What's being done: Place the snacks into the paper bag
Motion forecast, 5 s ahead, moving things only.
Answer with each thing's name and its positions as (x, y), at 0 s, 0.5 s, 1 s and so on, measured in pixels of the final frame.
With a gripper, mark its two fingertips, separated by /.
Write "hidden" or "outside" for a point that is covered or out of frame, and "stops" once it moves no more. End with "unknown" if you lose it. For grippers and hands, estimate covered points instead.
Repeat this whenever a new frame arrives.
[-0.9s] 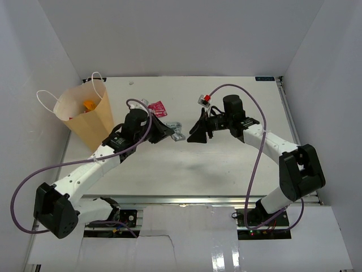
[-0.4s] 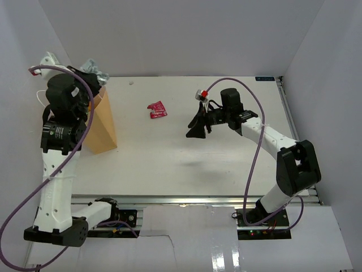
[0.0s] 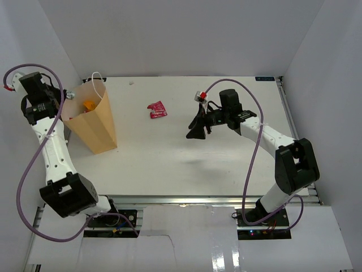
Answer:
silver-blue snack packet: (68, 95) (89, 105) hidden (89, 105) (89, 105) (89, 105) (89, 105) (89, 105) (89, 105) (89, 105) hidden
red snack packet: (157, 109) (157, 109) (157, 109) (157, 109) (157, 109) (158, 111) (158, 113) (146, 89) (72, 71) (79, 94) hidden
robot's left gripper: (62, 94)/(63, 93) (68, 99)/(76, 83) (150, 76)/(163, 72) (160, 105)/(175, 102) (149, 107)/(163, 105) (151, 112)/(163, 110) (157, 111)/(160, 111) (151, 95)/(154, 95) (67, 72)/(70, 70) (71, 95)/(79, 85) (94, 75)/(108, 67)
robot's right gripper: (186, 136)/(188, 127) (180, 125)/(185, 118) (186, 126)/(191, 119) (204, 126)/(211, 121) (206, 125)/(213, 120) (207, 125)/(214, 120) (207, 126)/(214, 121) (207, 125)/(214, 120) (207, 125)/(214, 120) (208, 124)/(214, 120) (214, 119)/(224, 110)

